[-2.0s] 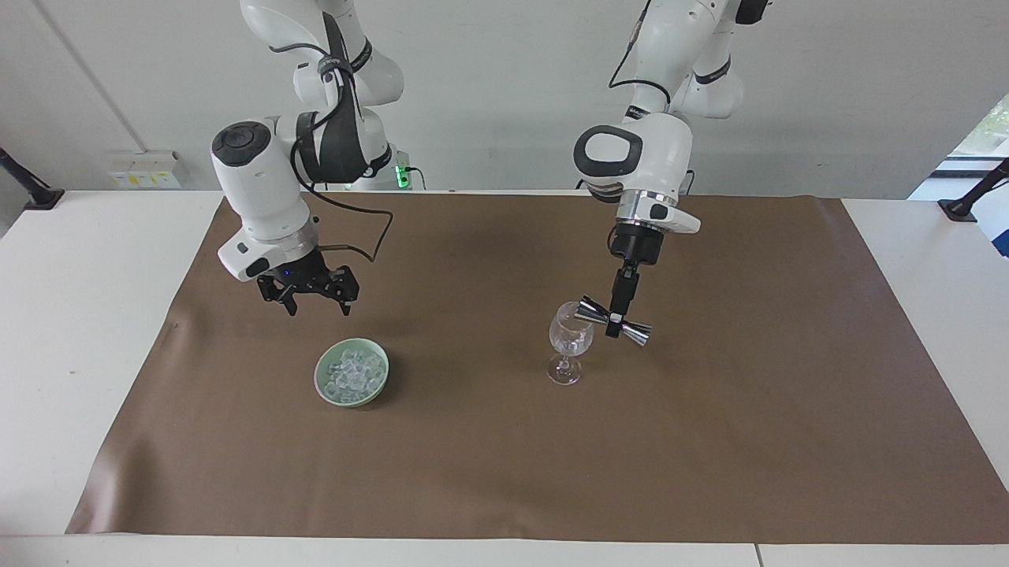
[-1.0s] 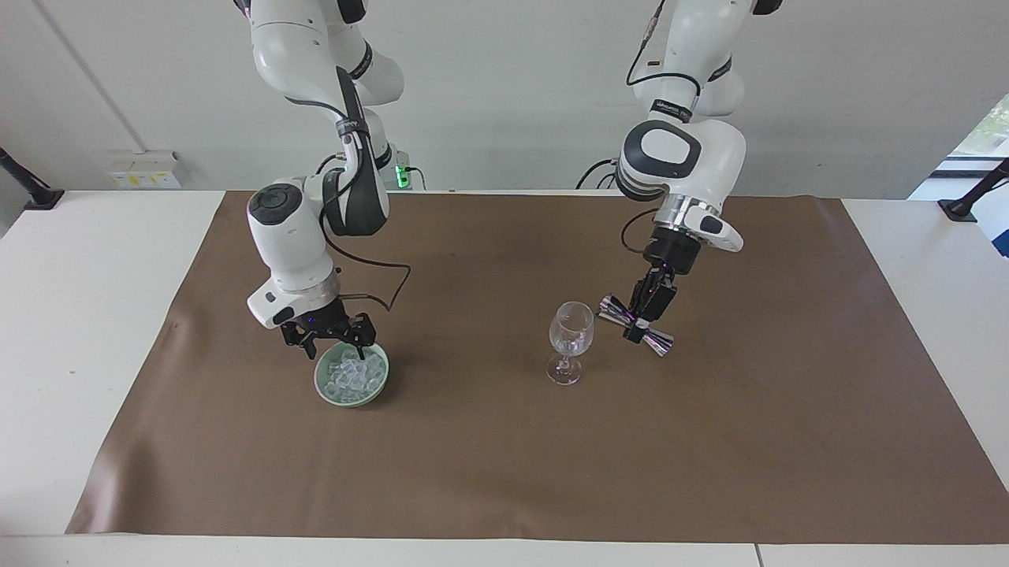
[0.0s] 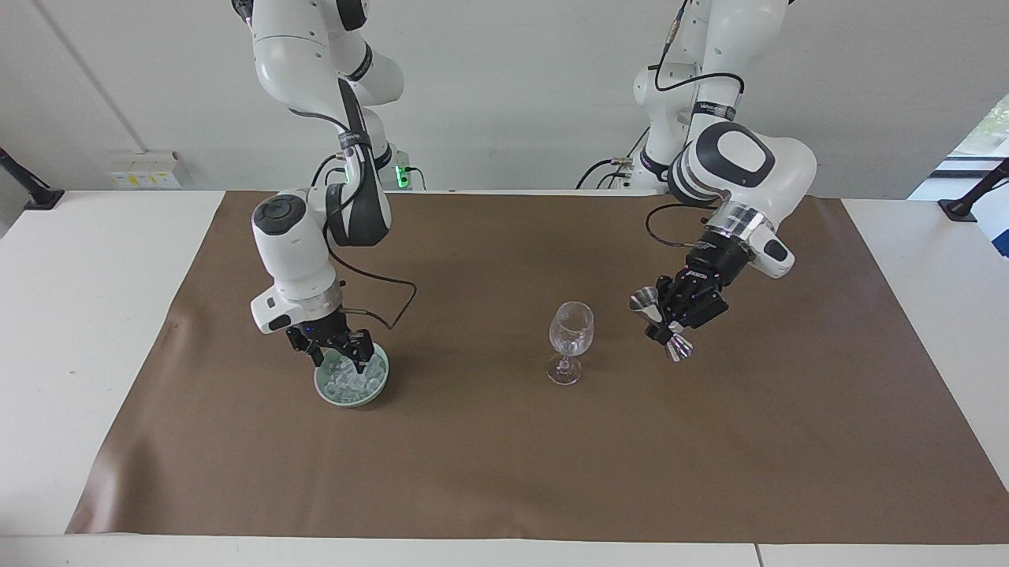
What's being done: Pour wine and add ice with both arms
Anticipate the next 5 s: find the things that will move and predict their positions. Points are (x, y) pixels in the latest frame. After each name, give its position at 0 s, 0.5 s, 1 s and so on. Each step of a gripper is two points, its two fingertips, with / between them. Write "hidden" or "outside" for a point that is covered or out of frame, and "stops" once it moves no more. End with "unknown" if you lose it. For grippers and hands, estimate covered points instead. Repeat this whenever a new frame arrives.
steel jigger: (662, 323) (671, 323) (701, 319) (731, 306) (747, 308) (759, 314) (763, 320) (756, 325) (758, 336) (750, 343) (745, 345)
robot's left gripper: (662, 342)/(653, 338) (684, 344)/(673, 338) (699, 342)/(688, 334) (728, 323)/(719, 314) (739, 327)/(730, 317) (747, 332)/(739, 323) (755, 339)/(748, 330) (747, 343)/(739, 335) (753, 354)/(744, 347) (745, 361)/(736, 354) (741, 363)/(732, 356)
robot's right gripper: (321, 364)/(360, 371) (326, 366)/(362, 375) (336, 367)/(367, 374) (337, 367)/(367, 375) (337, 368)/(365, 375) (340, 368)/(364, 375) (342, 368)/(362, 374) (343, 369)/(360, 374) (344, 370)/(359, 374) (345, 369)/(359, 373) (339, 360)/(353, 364)

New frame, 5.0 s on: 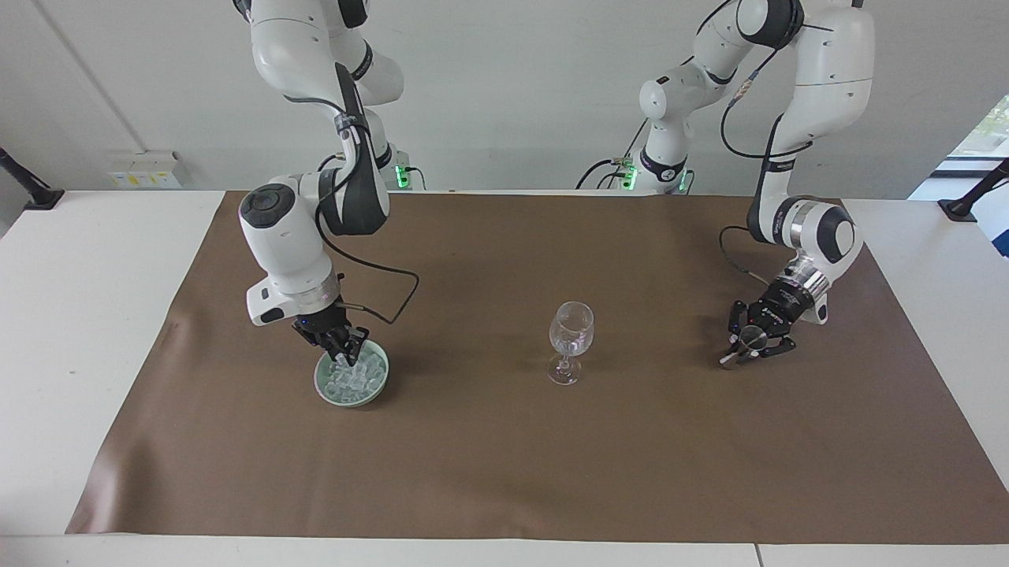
clear ice cube: (344, 362) (375, 351) (446, 322) (504, 296) (526, 285) (555, 269) (560, 281) (569, 292) (573, 304) (574, 314) (572, 337)
robot's left gripper: (740, 363)/(732, 356) (737, 364)/(728, 357) (740, 366)/(726, 355) (743, 367)/(724, 352) (770, 366)/(732, 337) (796, 352)/(758, 323) (838, 338)/(800, 307) (872, 321)/(838, 291) (864, 315)/(845, 288) (839, 304)/(842, 283) (805, 291)/(833, 278)
robot's right gripper: (338, 359)/(353, 363) (368, 350)/(383, 353) (455, 318)/(471, 318) (497, 298)/(515, 297) (535, 277)/(553, 273) (546, 272)/(564, 269) (555, 291)/(573, 288) (566, 301)/(584, 297) (565, 311)/(582, 308) stops

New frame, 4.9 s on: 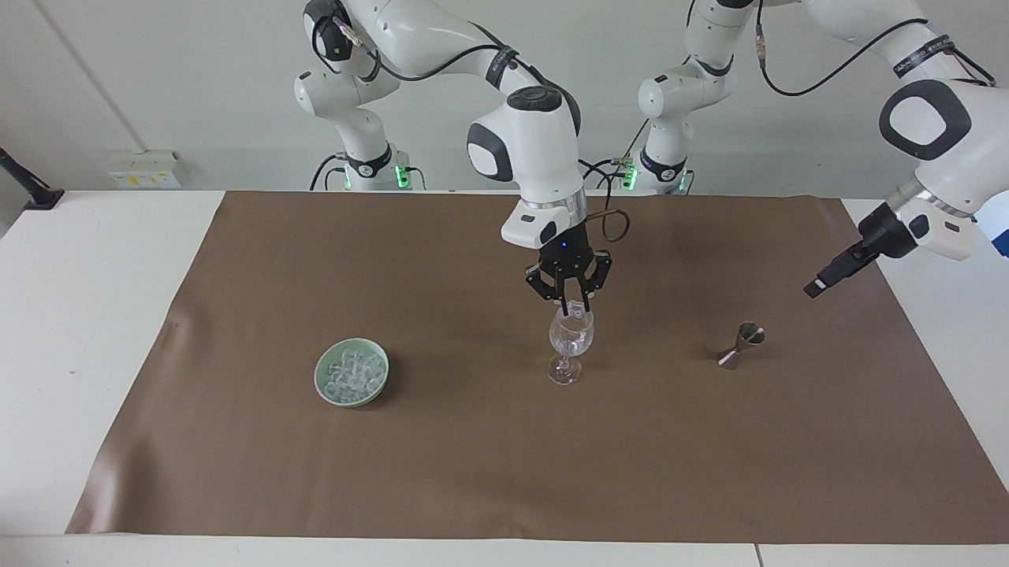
robot's left gripper: (812, 293)/(834, 279) (776, 281)/(818, 274) (766, 245)/(816, 242) (773, 210)/(826, 207) (767, 209)/(818, 207) (768, 206)/(819, 204) (771, 205)/(823, 203) stops
robot's right gripper: (567, 313)/(585, 309) (568, 315)/(586, 312) (567, 317)/(585, 314) (565, 317)/(586, 313) (562, 318)/(584, 313) (498, 278)/(529, 275) (373, 244)/(426, 240) (315, 212)/(375, 212) (228, 173)/(289, 176) (165, 160)/(223, 164) (155, 159)/(214, 162)

